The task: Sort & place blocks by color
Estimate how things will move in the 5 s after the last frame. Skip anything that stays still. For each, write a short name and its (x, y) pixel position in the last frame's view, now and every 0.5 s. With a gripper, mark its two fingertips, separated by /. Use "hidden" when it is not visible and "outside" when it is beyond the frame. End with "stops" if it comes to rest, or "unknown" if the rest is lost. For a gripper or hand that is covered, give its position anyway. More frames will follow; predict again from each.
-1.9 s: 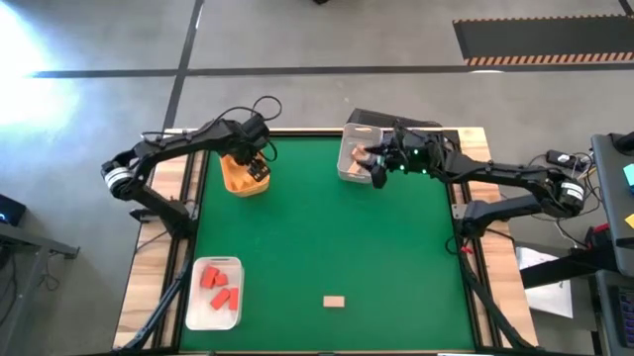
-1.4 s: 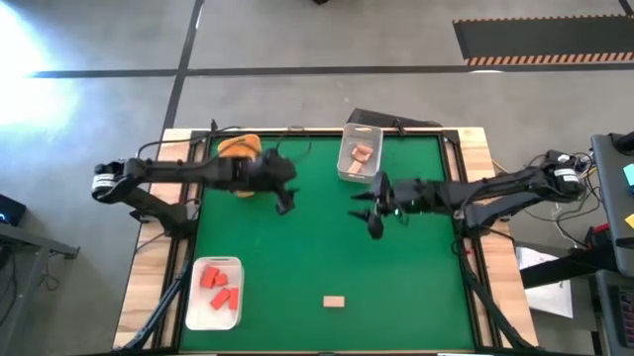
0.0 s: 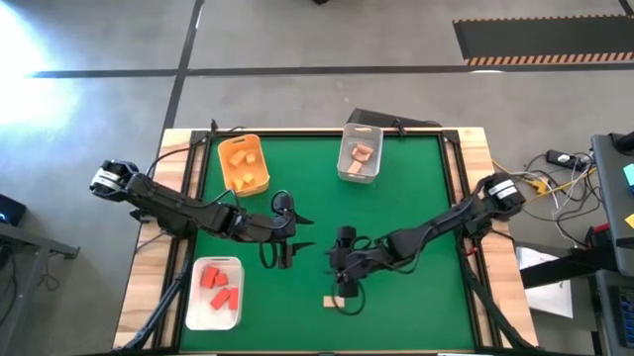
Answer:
robot's left gripper: (313, 224)/(314, 242) (313, 224)/(314, 242) (313, 224)/(314, 242) (313, 224)/(314, 242) (313, 224)/(314, 242) (313, 224)/(314, 242) (313, 224)/(314, 242) (313, 224)/(314, 241) (307, 214)/(308, 233) (301, 210)/(302, 229) (279, 214)/(278, 232)
robot's right gripper: (324, 272)/(324, 256) (324, 278)/(324, 255) (326, 290)/(324, 267) (340, 309)/(337, 286) (332, 312)/(329, 289) (334, 298)/(333, 282) (333, 289)/(333, 281) (351, 235)/(352, 228) (355, 160)/(358, 154) (353, 145)/(360, 136) (348, 186)/(352, 175)

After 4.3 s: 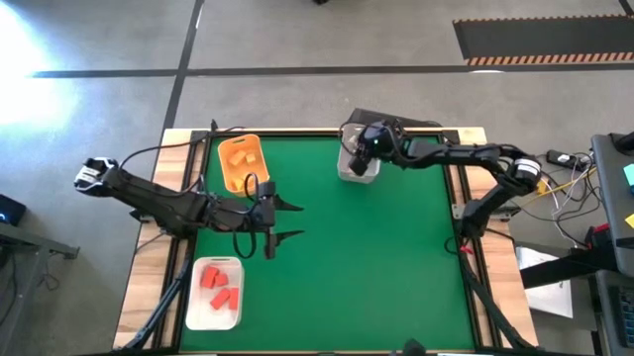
robot's left gripper: (303, 210)/(304, 230) (295, 212)/(295, 230) (266, 210)/(265, 228) (252, 206)/(252, 224) (246, 203)/(246, 220) (249, 207)/(249, 223) (250, 214)/(250, 218) stops
robot's right gripper: (352, 146)/(358, 139) (348, 162)/(354, 152) (362, 193)/(365, 182) (385, 193)/(388, 182) (394, 194)/(396, 183) (398, 194)/(401, 183) stops

